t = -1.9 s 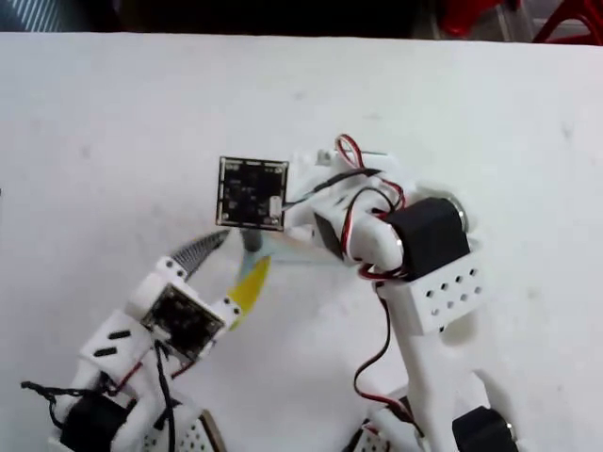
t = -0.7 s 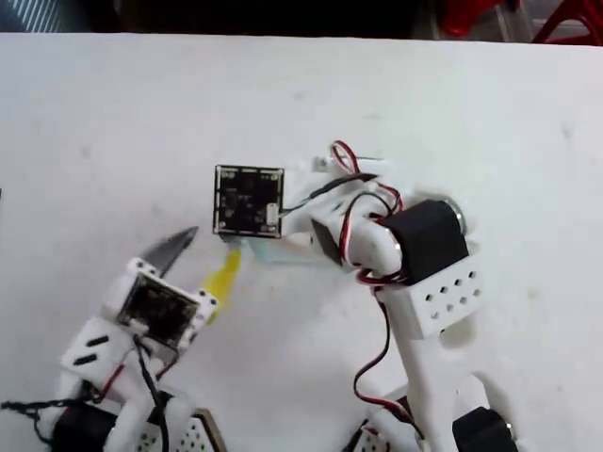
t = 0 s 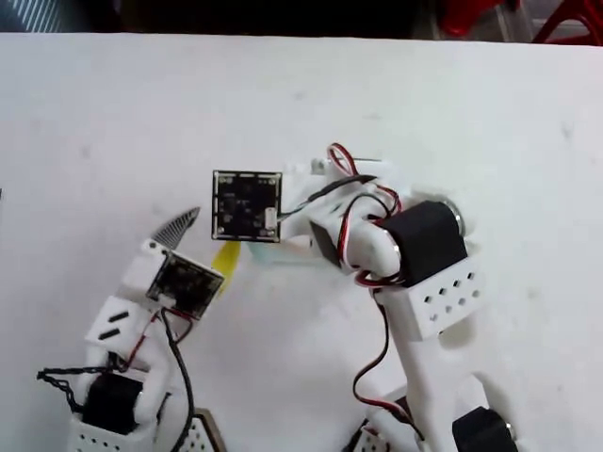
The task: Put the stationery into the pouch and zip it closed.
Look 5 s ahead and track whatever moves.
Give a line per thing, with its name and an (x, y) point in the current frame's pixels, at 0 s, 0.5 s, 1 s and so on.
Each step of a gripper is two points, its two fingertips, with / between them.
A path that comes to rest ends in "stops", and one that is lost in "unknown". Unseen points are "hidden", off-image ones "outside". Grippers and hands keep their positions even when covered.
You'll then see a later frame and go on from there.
clear zip pouch with teal trim: (313, 221) (313, 221) (310, 219) (309, 220) (309, 220) (308, 222) (308, 225) (310, 227) (311, 230) (314, 235) (319, 240)
left gripper: (201, 207)/(241, 229) (220, 202)/(236, 215) (240, 239)/(247, 248) (266, 247)/(289, 269) (275, 263)/(307, 293) (229, 250)/(265, 277) (183, 218)/(224, 241) (201, 222)/(241, 246) (222, 211)/(259, 239) (233, 214)/(268, 242) (240, 221)/(272, 250)
right gripper: (311, 199)/(314, 189) (311, 199)/(314, 189) (308, 196)/(311, 186) (307, 195)/(310, 186) (306, 195)/(309, 186) (305, 198)/(308, 189) (304, 204)/(306, 195) (307, 209)/(308, 200) (308, 213)/(308, 203) (309, 221)/(308, 212) (310, 230)/(308, 221)

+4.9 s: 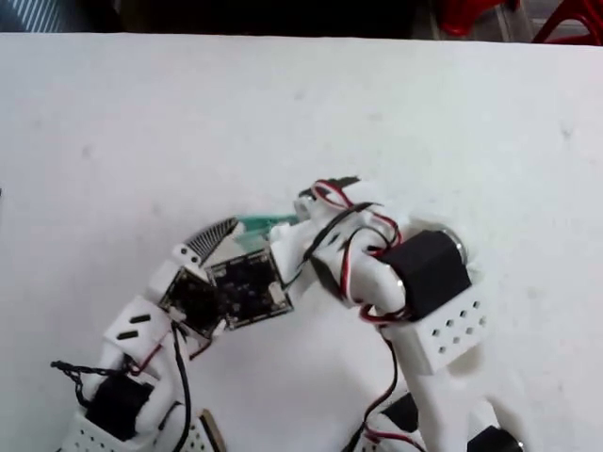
clear zip pouch with teal trim: (318, 240) (321, 241) (327, 257) (326, 265) (318, 261) (307, 254) (283, 233) (263, 213) (255, 204) stops
left gripper: (238, 218)/(270, 247) (247, 234)/(278, 264) (253, 242)/(283, 272) (260, 242)/(289, 274) (269, 241)/(297, 274) (275, 242)/(302, 274) (259, 240)/(278, 260) (241, 230)/(255, 239) (233, 224)/(248, 230) stops
right gripper: (310, 230)/(308, 220) (309, 231)/(307, 222) (312, 246)/(309, 237) (311, 257)/(307, 248) (307, 259)/(302, 249) (302, 260)/(294, 246) (289, 249)/(284, 199) (293, 215)/(323, 148) (285, 226)/(321, 183) (255, 234)/(289, 208) (244, 224)/(274, 204)

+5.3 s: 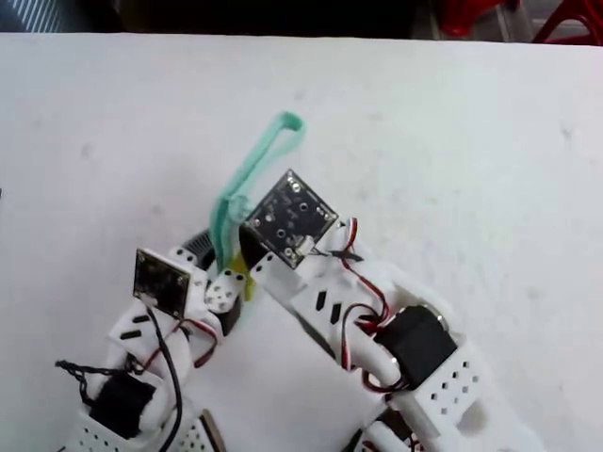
clear zip pouch with teal trim: (253, 205) (248, 232) (246, 233) (247, 232) (249, 231) (255, 230) (256, 228) (253, 225) (253, 228) (254, 233) (256, 236)
left gripper: (229, 222)/(242, 228) (224, 231)/(256, 252) (222, 229)/(245, 234) (221, 227)/(241, 226) (223, 224)/(243, 224) (230, 225)/(249, 226) (233, 224)/(252, 226) (233, 223)/(249, 225) (230, 224)/(254, 231) (227, 226)/(262, 239) (231, 229)/(250, 236)
right gripper: (243, 222)/(268, 205) (252, 231)/(264, 216) (261, 202)/(274, 191) (270, 174)/(281, 165) (279, 146)/(287, 139) (298, 128)/(304, 123) (299, 121)/(305, 116) (291, 110)/(298, 105) (292, 138)/(298, 133) (294, 177)/(301, 171) (297, 166)/(307, 157)

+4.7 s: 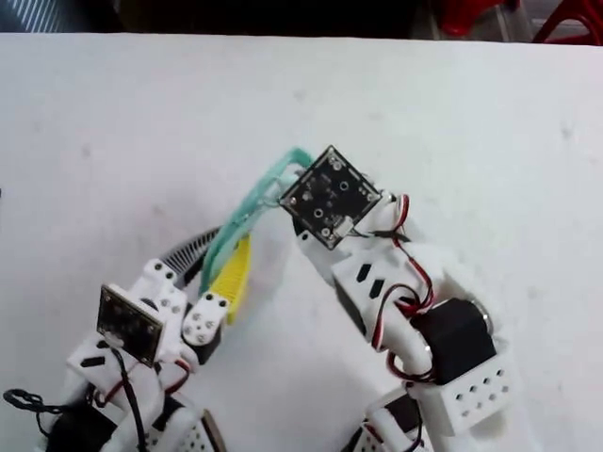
clear zip pouch with teal trim: (254, 234) (256, 237) (263, 232) (265, 232) (266, 232) (266, 233) (257, 230) (253, 228) (256, 231) (276, 234) (286, 243)
left gripper: (228, 226)/(249, 234) (233, 231)/(251, 237) (235, 234)/(253, 238) (237, 234)/(255, 237) (237, 234)/(256, 236) (235, 235)/(254, 238) (224, 230)/(243, 232) (218, 225)/(237, 227) (222, 227)/(241, 230) (237, 241)/(256, 247) (252, 250)/(272, 257)
right gripper: (295, 185)/(301, 179) (298, 154)/(310, 143) (347, 119)/(353, 115) (347, 119)/(354, 115) (349, 119)/(355, 115) (386, 118)/(421, 109) (427, 166)/(522, 144) (383, 211)/(474, 157) (308, 213)/(366, 144) (279, 222)/(301, 147) (292, 225)/(297, 194)

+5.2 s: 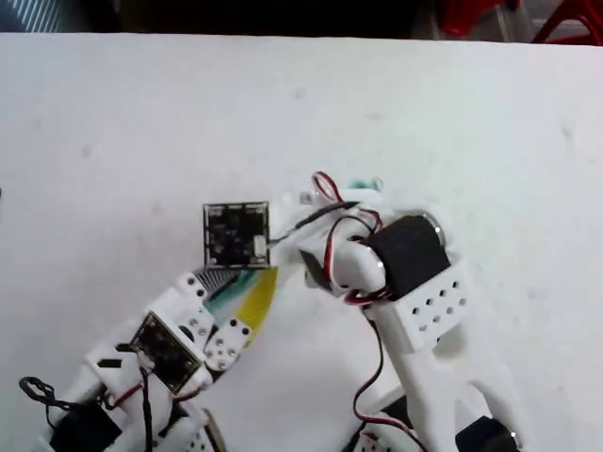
clear zip pouch with teal trim: (290, 247) (294, 221) (297, 196) (322, 190) (341, 200) (322, 213) (307, 217) (317, 218) (321, 224) stops
left gripper: (257, 254)/(278, 262) (201, 227)/(235, 233) (145, 201)/(192, 204) (82, 216)/(122, 194) (104, 216)/(139, 198) (186, 214)/(225, 217) (186, 214)/(225, 219) (186, 214)/(225, 218) (187, 217)/(225, 219) (187, 218)/(225, 221) (177, 217)/(212, 221)
right gripper: (297, 226)/(296, 213) (298, 192)/(301, 182) (300, 158)/(306, 151) (330, 134)/(337, 127) (386, 139)/(396, 135) (372, 162)/(380, 156) (355, 173)/(363, 168) (366, 173)/(373, 168) (380, 194)/(394, 179) (389, 214)/(429, 189) (401, 202)/(439, 186)

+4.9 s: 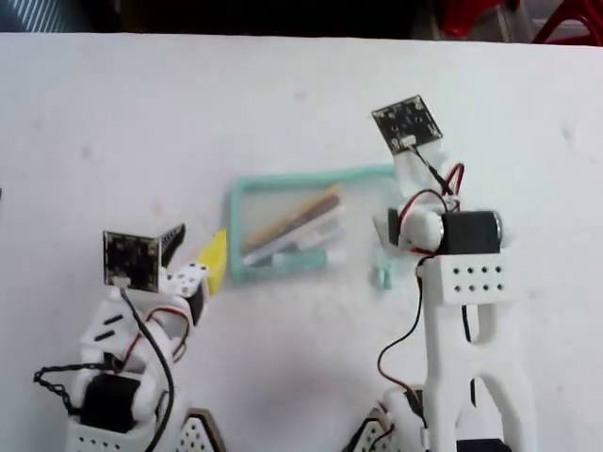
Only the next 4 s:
left gripper: (185, 223)/(225, 228) (147, 193)/(161, 193) (112, 220)/(118, 222) (105, 254)/(110, 256) (135, 227)/(141, 229) (170, 236)/(176, 237) (180, 272)/(186, 273) (174, 277)/(181, 278) (174, 277)/(181, 278)
right gripper: (398, 212)/(441, 193) (414, 162)/(433, 159) (450, 260)/(463, 256) (455, 335)/(465, 332) (404, 261)/(413, 258) (368, 260)/(375, 258) (385, 297)/(393, 295) (388, 304)/(396, 302) (388, 304)/(396, 302)

